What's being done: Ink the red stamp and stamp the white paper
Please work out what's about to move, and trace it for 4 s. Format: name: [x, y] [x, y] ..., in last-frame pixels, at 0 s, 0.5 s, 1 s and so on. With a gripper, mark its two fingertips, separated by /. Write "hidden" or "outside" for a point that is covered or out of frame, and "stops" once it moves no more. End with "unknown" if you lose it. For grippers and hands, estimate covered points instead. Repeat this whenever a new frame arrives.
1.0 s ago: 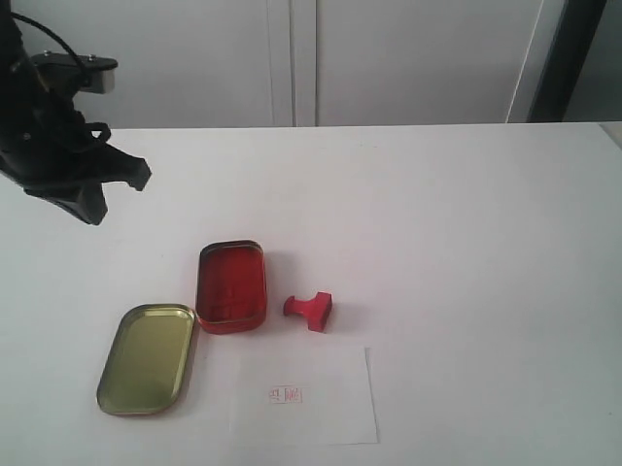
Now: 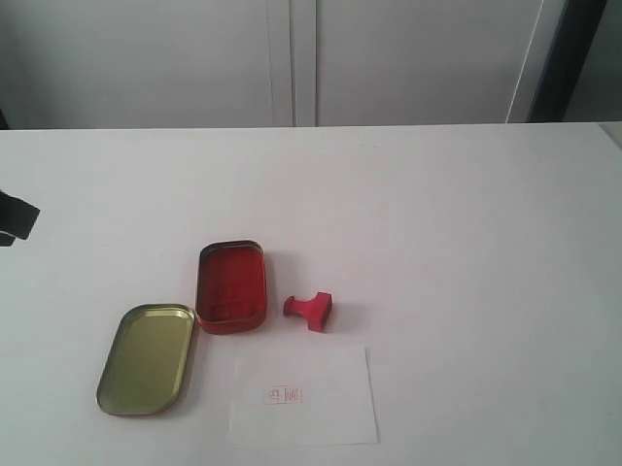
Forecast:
robot's left gripper: [3, 231]/[7, 232] [3, 231]/[7, 232] outside outside outside outside stops

